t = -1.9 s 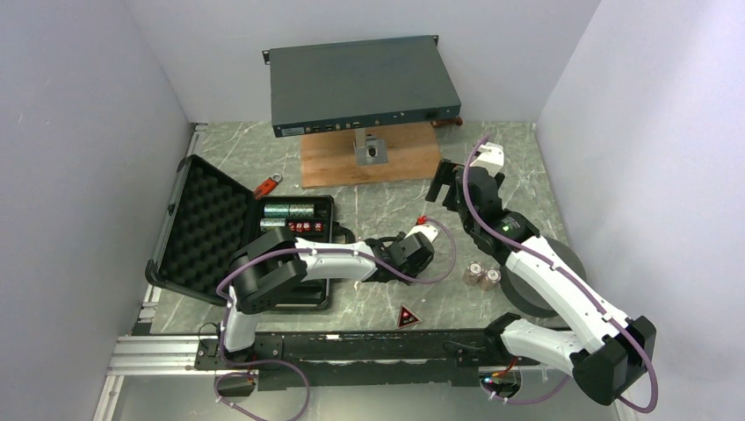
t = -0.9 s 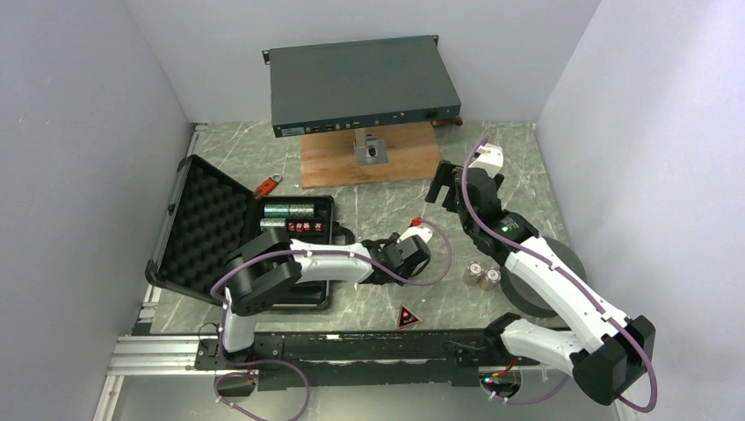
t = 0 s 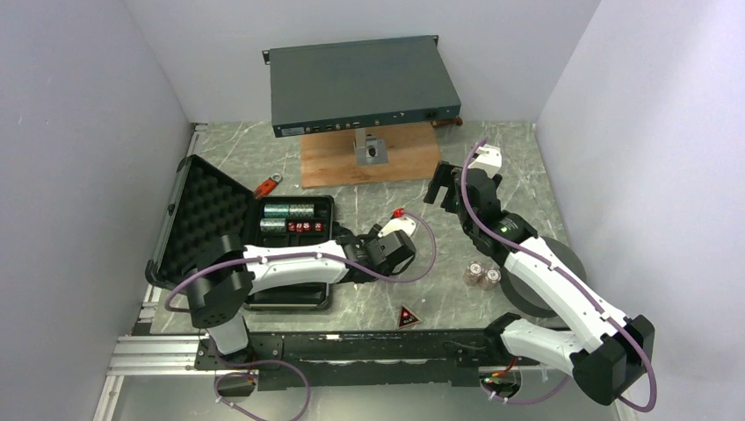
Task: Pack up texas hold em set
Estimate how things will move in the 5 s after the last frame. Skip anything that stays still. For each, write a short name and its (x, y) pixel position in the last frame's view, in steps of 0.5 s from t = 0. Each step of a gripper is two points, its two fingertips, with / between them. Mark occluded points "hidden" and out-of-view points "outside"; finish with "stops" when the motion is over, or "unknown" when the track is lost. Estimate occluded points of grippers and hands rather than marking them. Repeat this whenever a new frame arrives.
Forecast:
left gripper: (370, 262)/(384, 271) (351, 255)/(367, 263) (317, 252)/(336, 257) (299, 252)/(319, 255) (300, 255)/(321, 259) (299, 256)/(322, 258) (295, 251)/(320, 254) (336, 242)/(356, 254) (383, 249)/(394, 274) (387, 232)/(411, 284) (407, 264)/(428, 299)

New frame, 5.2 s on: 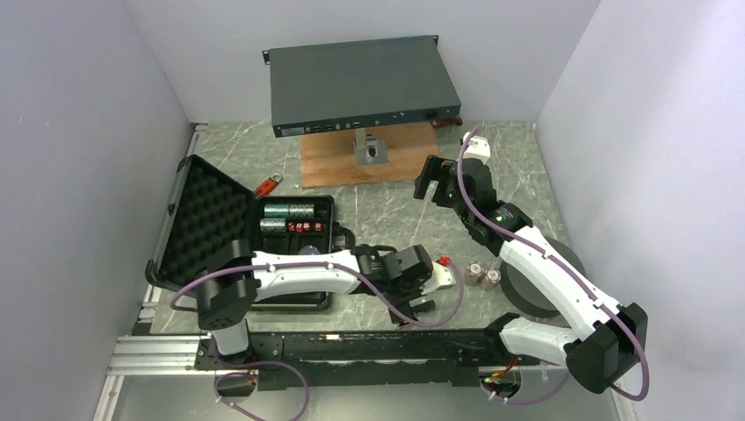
left gripper: (414, 276)/(434, 305) (410, 302)/(419, 325) (407, 306)/(412, 329) (407, 306)/(411, 329) (405, 307)/(407, 328) (403, 307)/(405, 328) (403, 308)/(405, 327) (403, 308)/(405, 327) (404, 309)/(405, 327) (402, 309)/(403, 326) (388, 301)/(390, 317)

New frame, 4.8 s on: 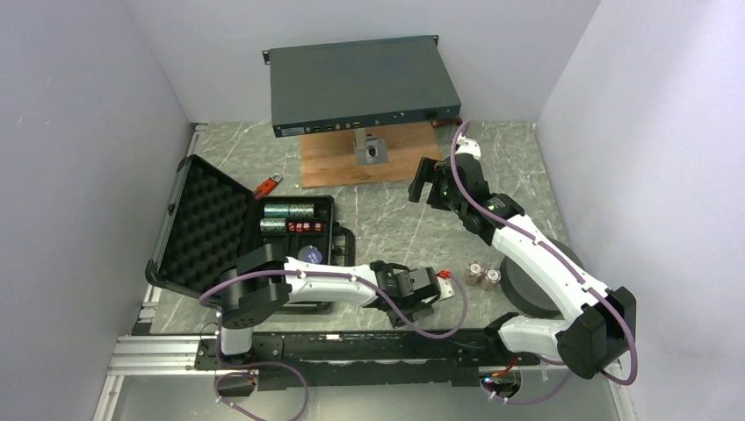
left gripper: (395, 306)/(396, 323) (377, 292)/(382, 308) (359, 277)/(367, 292) (321, 254)/(335, 264) (282, 237)/(299, 244) (267, 237)/(282, 245) (267, 243)/(282, 251) (269, 245)/(283, 253) (270, 246)/(284, 254) stops
right gripper: (412, 201)/(430, 206) (413, 205)/(431, 210) (414, 209)/(432, 214) (415, 213)/(433, 217) (416, 215)/(434, 219) (418, 216)/(435, 221) (422, 216)/(440, 221) stops

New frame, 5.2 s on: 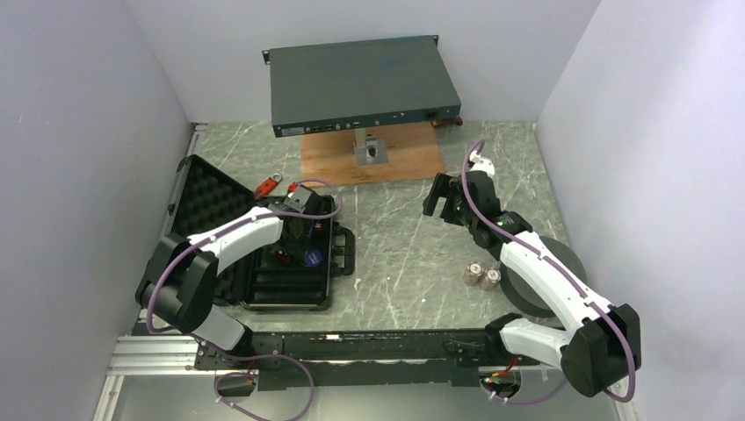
left gripper: (276, 249)/(291, 257) (271, 248)/(288, 256) (266, 244)/(288, 253) (262, 235)/(290, 245) (259, 225)/(293, 234) (257, 218)/(294, 228) (226, 204)/(266, 220) (183, 216)/(195, 239) (117, 267)/(153, 262) (118, 292)/(173, 242) (134, 274)/(184, 233)
right gripper: (426, 215)/(443, 221) (427, 216)/(444, 222) (427, 217)/(444, 223) (426, 219)/(443, 224) (425, 224)/(442, 228) (409, 233)/(428, 235) (377, 236)/(395, 236) (407, 250)/(423, 251) (411, 252)/(428, 254) stops

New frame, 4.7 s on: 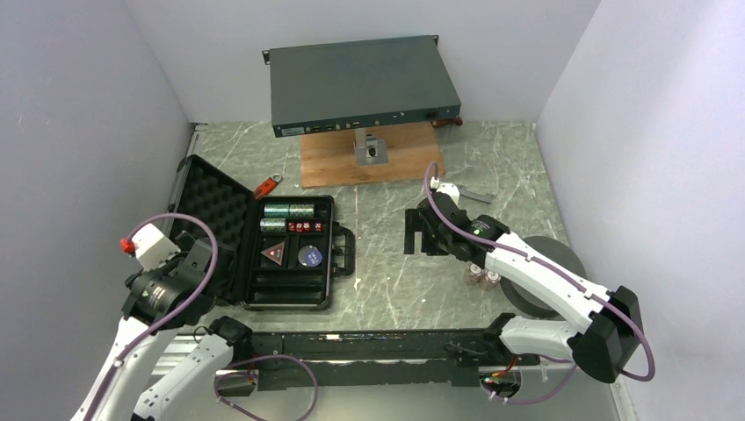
black poker case: (248, 238) (249, 234) (257, 223) (254, 210) (248, 205) (242, 201) stops
blue round button: (310, 256) (309, 255) (312, 249) (295, 246) (281, 246) stops
red and black triangular button: (274, 254) (274, 250) (280, 239) (271, 229) (263, 224) stops
left gripper: (129, 283)/(183, 237) (137, 268)/(185, 229) (149, 234)/(176, 233) (150, 198)/(166, 218) (144, 183)/(160, 206) (137, 178)/(153, 200) (149, 194)/(201, 186) (214, 186)/(235, 200) stops
right gripper: (409, 254)/(425, 255) (411, 258)/(428, 259) (413, 259)/(430, 260) (415, 257)/(432, 259) (416, 257)/(434, 258) (421, 256)/(438, 258) (438, 249)/(453, 255) (446, 249)/(461, 256) (445, 253)/(460, 260) (443, 260)/(460, 267) (445, 262)/(464, 270)

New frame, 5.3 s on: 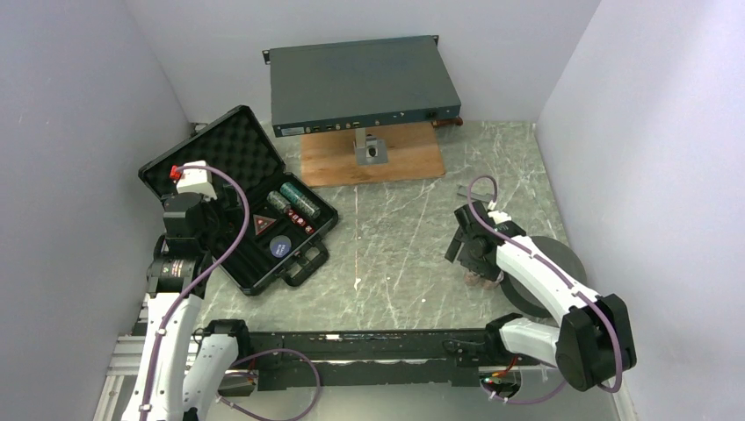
reddish poker chip stack: (473, 273) (469, 273) (464, 272) (436, 251) (394, 241) (362, 245) (342, 252) (332, 253) (332, 252) stops
left gripper: (216, 188)/(236, 205) (216, 188)/(236, 205) (219, 189)/(239, 208) (247, 207)/(254, 231) (297, 226)/(303, 250) (323, 235)/(334, 264) (331, 239)/(341, 268) (331, 241)/(340, 263) (330, 244)/(339, 259) stops
right gripper: (448, 259)/(468, 270) (455, 263)/(475, 274) (455, 265)/(472, 274) (431, 245)/(445, 252) (392, 235)/(402, 241) (362, 239)/(370, 245) (343, 245)/(350, 251) (334, 246)/(342, 252) (332, 244)/(341, 251) (329, 229)/(345, 236) (332, 215)/(352, 223)

